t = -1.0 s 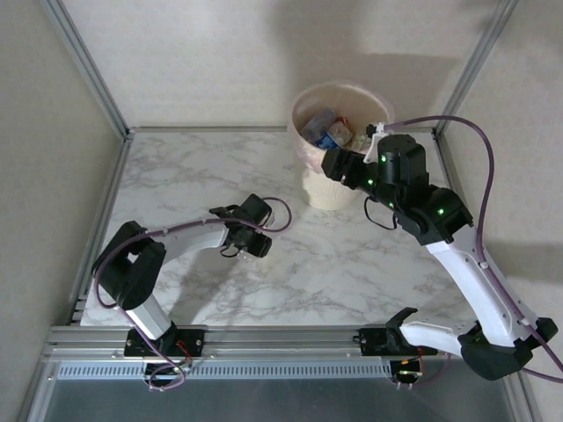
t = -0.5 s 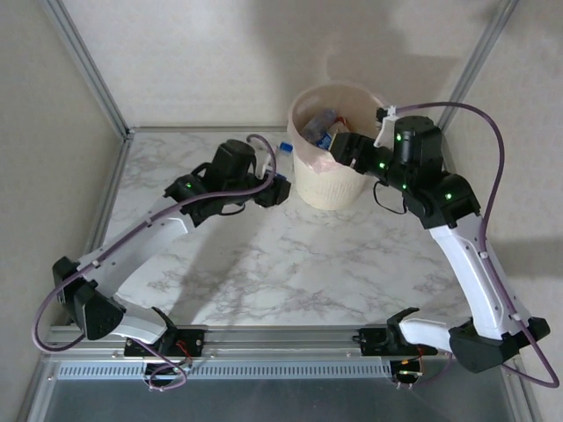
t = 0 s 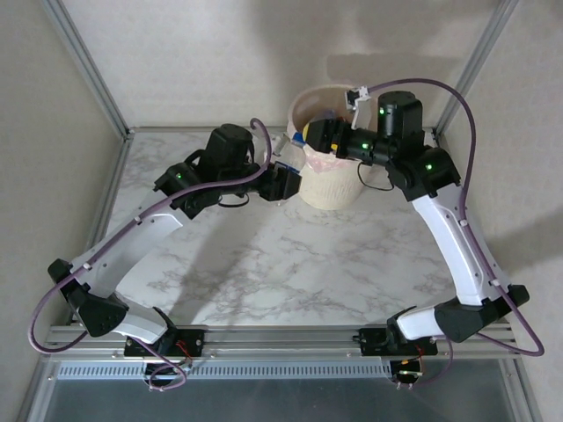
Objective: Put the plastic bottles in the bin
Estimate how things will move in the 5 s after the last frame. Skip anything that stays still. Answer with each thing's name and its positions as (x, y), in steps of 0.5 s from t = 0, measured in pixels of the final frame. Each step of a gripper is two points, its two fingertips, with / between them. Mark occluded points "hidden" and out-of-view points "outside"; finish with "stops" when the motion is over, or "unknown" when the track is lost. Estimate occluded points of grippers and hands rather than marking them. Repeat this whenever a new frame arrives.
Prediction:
clear plastic bottle with blue label: (287, 171) (287, 168) (287, 167) (319, 130) (350, 117) (366, 134) (362, 130) (359, 130) (355, 129) (354, 124) (353, 120)
robot's left gripper: (286, 173)/(301, 180) (286, 172)/(301, 180) (281, 169)/(304, 181) (256, 145)/(289, 156) (225, 136)/(260, 139) (216, 136)/(251, 134) (204, 137)/(239, 130) (196, 142)/(229, 133) (192, 141)/(224, 132) (187, 141)/(220, 130) (164, 152)/(197, 136)
robot's right gripper: (305, 133)/(321, 136) (295, 137)/(307, 140) (297, 134)/(302, 136) (346, 99)/(350, 102) (390, 74)/(396, 78) (372, 90)/(395, 96) (369, 93)/(391, 99) (363, 106)/(388, 114) (346, 103)/(369, 108) (344, 89)/(371, 94) (389, 133)/(421, 145)

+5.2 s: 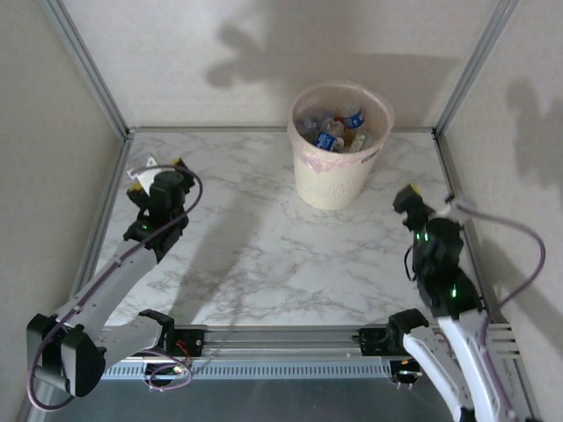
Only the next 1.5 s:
robot's left gripper: (140, 182)/(172, 163) (128, 228)/(155, 208) (134, 216)/(162, 198) (148, 210)/(177, 198)
robot's right gripper: (411, 186)/(441, 207) (425, 235)/(450, 259) (405, 213)/(433, 230) (387, 202)/(417, 210)

